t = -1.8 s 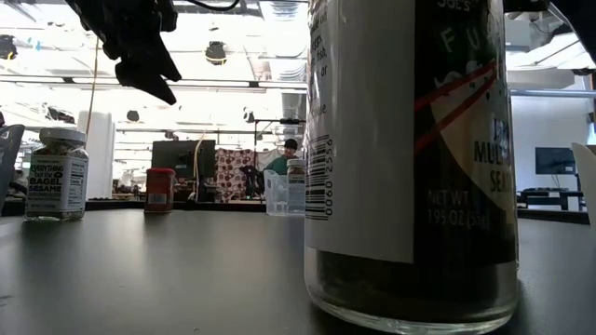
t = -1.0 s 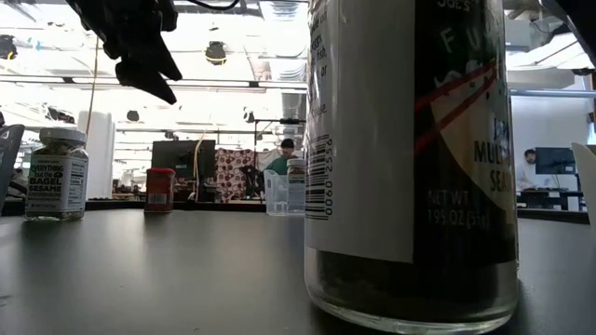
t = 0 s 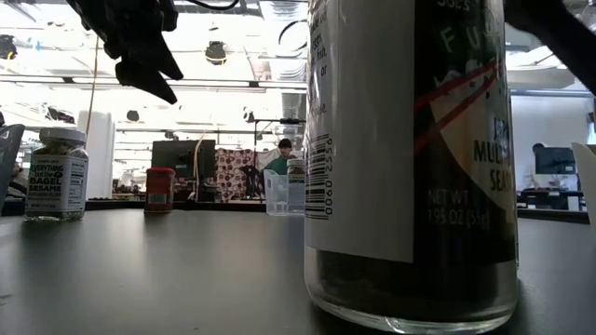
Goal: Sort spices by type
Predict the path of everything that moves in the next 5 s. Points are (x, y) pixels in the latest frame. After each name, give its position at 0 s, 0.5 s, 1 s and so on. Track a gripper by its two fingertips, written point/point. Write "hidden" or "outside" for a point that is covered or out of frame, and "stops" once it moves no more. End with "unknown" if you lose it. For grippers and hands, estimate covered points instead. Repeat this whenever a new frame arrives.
robot's right gripper: (355, 147)/(352, 146) (352, 178)/(350, 178) (349, 183)/(348, 182) (345, 183)/(345, 182) (344, 184)/(344, 182) (344, 184)/(344, 182) (343, 184)/(343, 182) (342, 175)/(342, 174) (338, 175)/(341, 174) (337, 175)/(339, 174) (333, 174)/(335, 174)

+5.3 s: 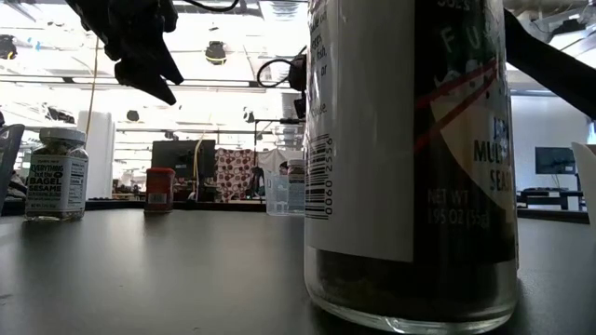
robot's right gripper: (327, 173)/(327, 173) (328, 174)/(329, 173) (330, 174)/(329, 173) (329, 174)/(329, 173) (329, 174)/(329, 173) (333, 162)/(334, 162) (331, 164)/(331, 164) (333, 164)/(333, 164) (328, 158)/(328, 159) (330, 191)/(330, 191) (326, 195)/(327, 195)

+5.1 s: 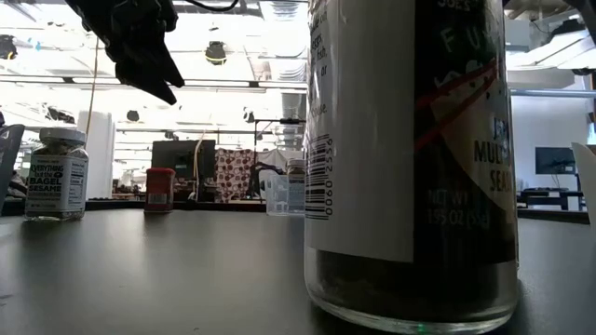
robot's right gripper: (328, 196)/(328, 196) (330, 196)/(330, 196) (328, 195)/(328, 195) (321, 189)/(321, 189) (319, 185)/(319, 185) (320, 185)/(320, 185) (320, 185)/(320, 185) (359, 156)/(359, 156) (395, 156)/(395, 156) (445, 161)/(446, 161) (481, 149)/(482, 150)

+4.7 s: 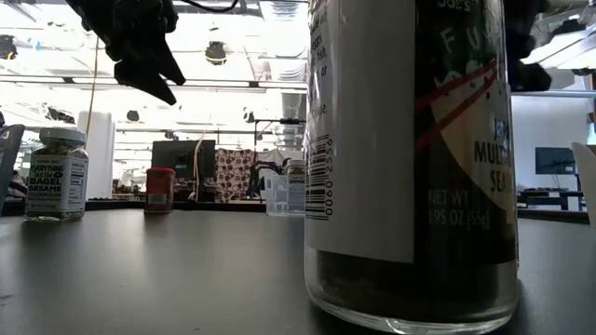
robot's left gripper: (177, 100)/(183, 83) (209, 87)/(220, 71) (298, 28)/outside outside (335, 15)/outside (336, 28)/outside (336, 26)/outside outside outside (355, 13)/outside outside
robot's right gripper: (459, 160)/(460, 160) (497, 144)/(497, 145) (518, 144)/(518, 144) (519, 144)/(519, 145) (520, 145)/(520, 145) (522, 146)/(522, 147) (523, 146)/(524, 147) (528, 146)/(528, 147) (532, 145)/(532, 146) stops

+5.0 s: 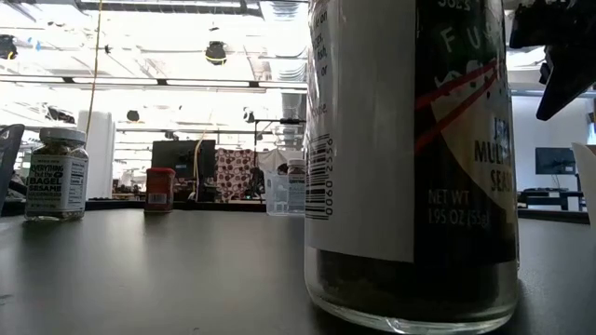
furikake seasoning glass jar: (411, 154) (397, 154) (397, 154) (397, 154) (395, 152) (392, 150) (389, 147) (388, 147) (386, 146) (357, 132) (247, 83)
robot's left gripper: outside outside outside (291, 12)/outside (290, 71)/outside (305, 138)/(478, 39) (316, 149)/(504, 44) (318, 146)/(507, 37) (317, 157)/(503, 58) (333, 155)/(468, 85) (208, 111)/(235, 72)

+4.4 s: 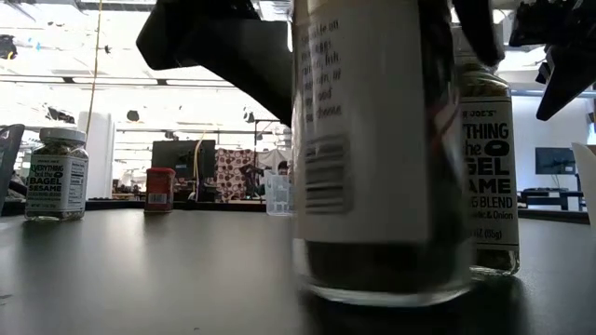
furikake seasoning glass jar: (379, 141) (269, 93) (159, 44) (66, 20) (43, 95) (32, 140) (39, 141) stops
robot's left gripper: (331, 156)/(477, 82) (239, 144)/(301, 97) (161, 51)/(121, 14) (107, 32)/outside (103, 101)/outside (103, 157)/outside (110, 159)/outside (124, 154)/outside (135, 82)/outside (200, 20)/outside (207, 52)/outside
robot's right gripper: (534, 148)/(534, 148) (534, 147)/(534, 148) (528, 149)/(527, 149) (510, 155)/(510, 156) stops

